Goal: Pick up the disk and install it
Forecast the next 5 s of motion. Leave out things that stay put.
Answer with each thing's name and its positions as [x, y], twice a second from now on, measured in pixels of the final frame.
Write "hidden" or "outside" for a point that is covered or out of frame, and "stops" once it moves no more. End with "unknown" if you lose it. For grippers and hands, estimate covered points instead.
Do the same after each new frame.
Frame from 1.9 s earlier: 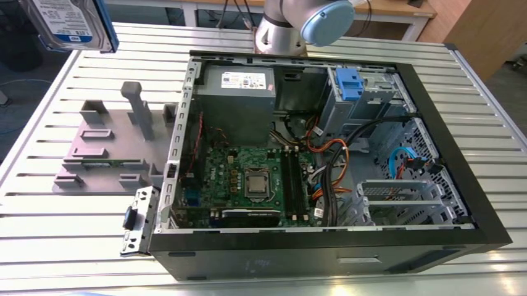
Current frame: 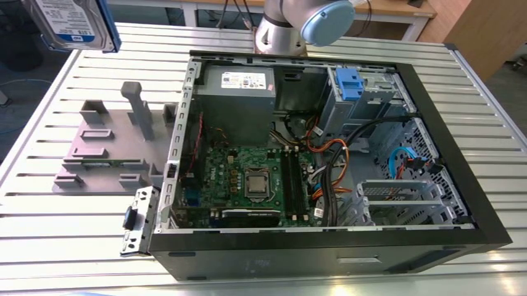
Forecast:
hard drive in blue caddy: [72, 24] [72, 24] [73, 24] [74, 24] [75, 24] [77, 24] [79, 24] [81, 24] [83, 24] stops

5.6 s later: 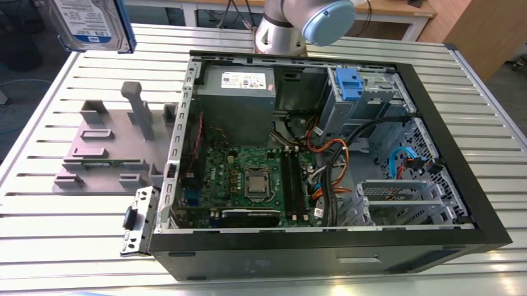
hard drive in blue caddy: [89, 25] [91, 25] [93, 25] [95, 25] [97, 25] [99, 25] [101, 25] [103, 25] [105, 25] stops

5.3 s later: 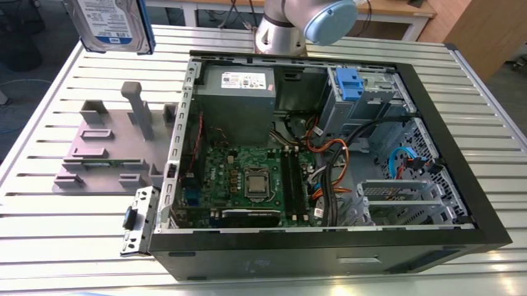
hard drive in blue caddy: [110, 25] [111, 25] [113, 25] [115, 25] [117, 25] [118, 25] [119, 25] [121, 26] [123, 26] stops

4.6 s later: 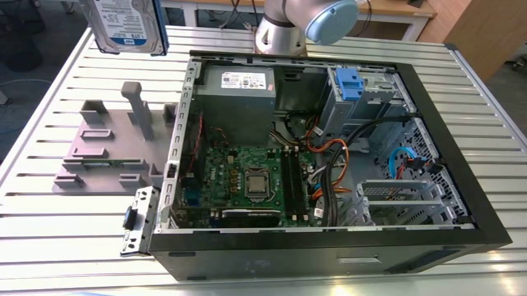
hard drive in blue caddy: [124, 26] [126, 26] [128, 26] [130, 26] [131, 26] [132, 26] [133, 26] [134, 26] stops

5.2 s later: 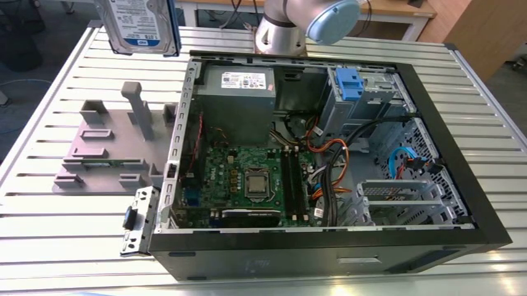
hard drive in blue caddy: [138, 26] [140, 26] [141, 26] [142, 27] [143, 27] [144, 27] [146, 27] [147, 27] stops

